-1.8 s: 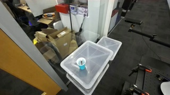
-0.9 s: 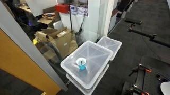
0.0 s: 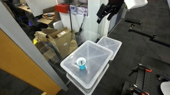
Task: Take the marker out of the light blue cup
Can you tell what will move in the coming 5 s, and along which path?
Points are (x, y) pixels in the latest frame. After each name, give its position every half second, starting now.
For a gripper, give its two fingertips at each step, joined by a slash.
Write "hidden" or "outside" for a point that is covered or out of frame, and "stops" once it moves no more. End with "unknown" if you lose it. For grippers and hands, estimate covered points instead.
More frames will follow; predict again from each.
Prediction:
gripper: (107, 19)/(98, 22) (103, 25)/(93, 26) (99, 26)/(88, 27) (100, 25)/(89, 24) (99, 31)/(88, 30) (96, 40)/(85, 40) (91, 44)/(81, 45) (87, 47)/(77, 48) (85, 49)/(75, 51) (84, 51)/(75, 52) (86, 51)/(77, 53)

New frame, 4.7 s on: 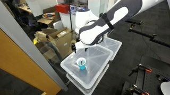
gripper: (85, 51)/(75, 52) (86, 52)/(78, 54) (85, 55)/(77, 57) (83, 56)/(76, 57) (82, 59)/(76, 60) (81, 60)/(76, 60) (81, 60)/(76, 60) (82, 60)/(77, 60) (82, 60)/(77, 60) stops

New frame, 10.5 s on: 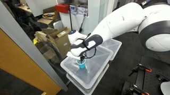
black and white marker: (81, 62) (80, 62) (80, 62) (80, 60) (80, 58) (82, 56) (85, 54) (87, 52) (89, 50) stops
gripper: (82, 60)/(81, 60) (81, 61)/(80, 60) (80, 59)/(79, 59) (80, 58)/(79, 57) (82, 56)/(80, 55) (84, 54)/(83, 53) (87, 52)/(86, 51) (89, 50)/(88, 49) (91, 49)/(89, 48) (92, 49)/(90, 47) (91, 47)/(90, 46)

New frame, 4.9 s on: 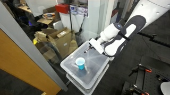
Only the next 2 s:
black and white marker: (88, 50) (88, 49) (89, 49) (90, 52) (89, 54)
gripper: (91, 48)/(90, 46) (91, 46)/(90, 44) (92, 47)/(91, 46) (93, 48)/(91, 45) (95, 50)/(90, 44)

